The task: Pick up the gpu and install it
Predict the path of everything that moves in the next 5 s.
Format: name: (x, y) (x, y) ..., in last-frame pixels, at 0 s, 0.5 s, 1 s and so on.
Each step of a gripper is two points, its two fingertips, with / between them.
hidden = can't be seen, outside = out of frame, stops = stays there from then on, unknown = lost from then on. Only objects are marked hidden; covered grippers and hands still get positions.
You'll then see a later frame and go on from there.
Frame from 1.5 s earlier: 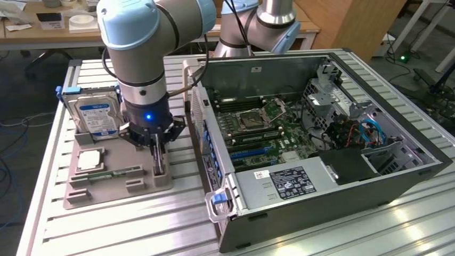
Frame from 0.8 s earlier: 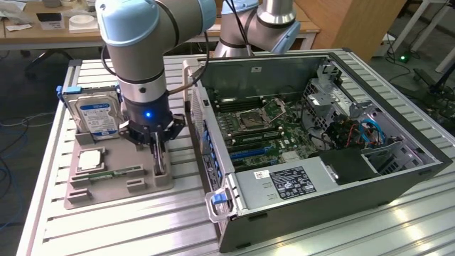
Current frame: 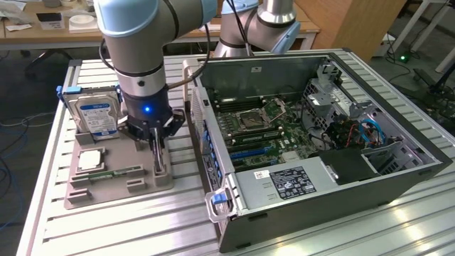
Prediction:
graphics card: (156, 146) (156, 143) (155, 139) (155, 136) (154, 132) (153, 127) (152, 122) (151, 115) (150, 109) (149, 102) (148, 96)
gripper: (162, 146)/(153, 147) (161, 143)/(153, 145) (161, 140)/(152, 142) (160, 136)/(151, 138) (160, 132)/(151, 134) (159, 128)/(150, 129) (158, 122)/(149, 123) (157, 115)/(147, 116) (156, 109)/(146, 110) (155, 103)/(145, 104) (155, 98)/(144, 99)

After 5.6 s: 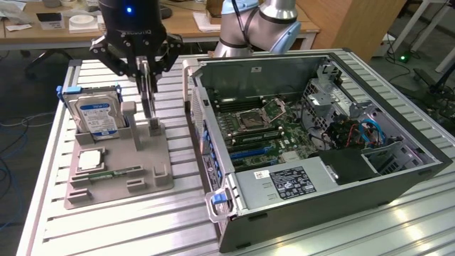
graphics card: (146, 88) (150, 86) (154, 83) (158, 80) (162, 78) (166, 77) (170, 76) (174, 76) (180, 75) (186, 75) (190, 74)
gripper: (153, 90)/(142, 91) (152, 83)/(141, 84) (152, 81)/(141, 82) (158, 81)/(147, 82) (166, 80)/(155, 81) (171, 80)/(160, 81) (174, 80)/(163, 81) (178, 80)/(167, 81) (184, 79)/(174, 80) (189, 79)/(179, 80) (193, 79)/(183, 80)

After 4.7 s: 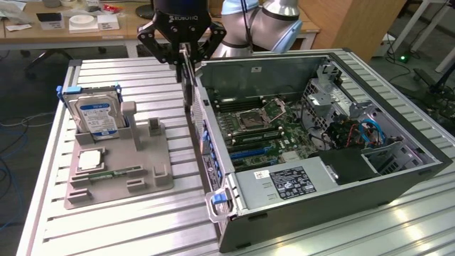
graphics card: (188, 75) (192, 74) (200, 73) (210, 73) (219, 72) (230, 71) (240, 70) (248, 69) (256, 69) (264, 69) (271, 68)
gripper: (191, 79)/(180, 80) (195, 79)/(185, 79) (202, 78)/(192, 79) (210, 77)/(200, 78) (220, 77)/(210, 77) (229, 76)/(220, 77) (239, 75)/(230, 76) (248, 75)/(239, 75) (255, 74)/(246, 75) (261, 74)/(252, 74) (268, 73)/(259, 74)

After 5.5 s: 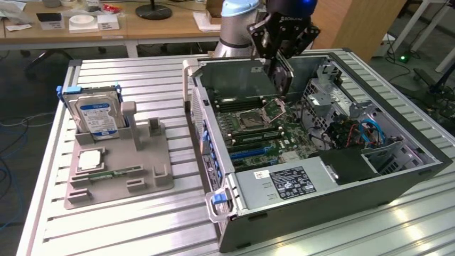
graphics card: (279, 68) (284, 68) (288, 68) (288, 68) (288, 68) (288, 68) (288, 68) (287, 68) stops
gripper: (276, 72)/(267, 73) (283, 72)/(275, 73) stops

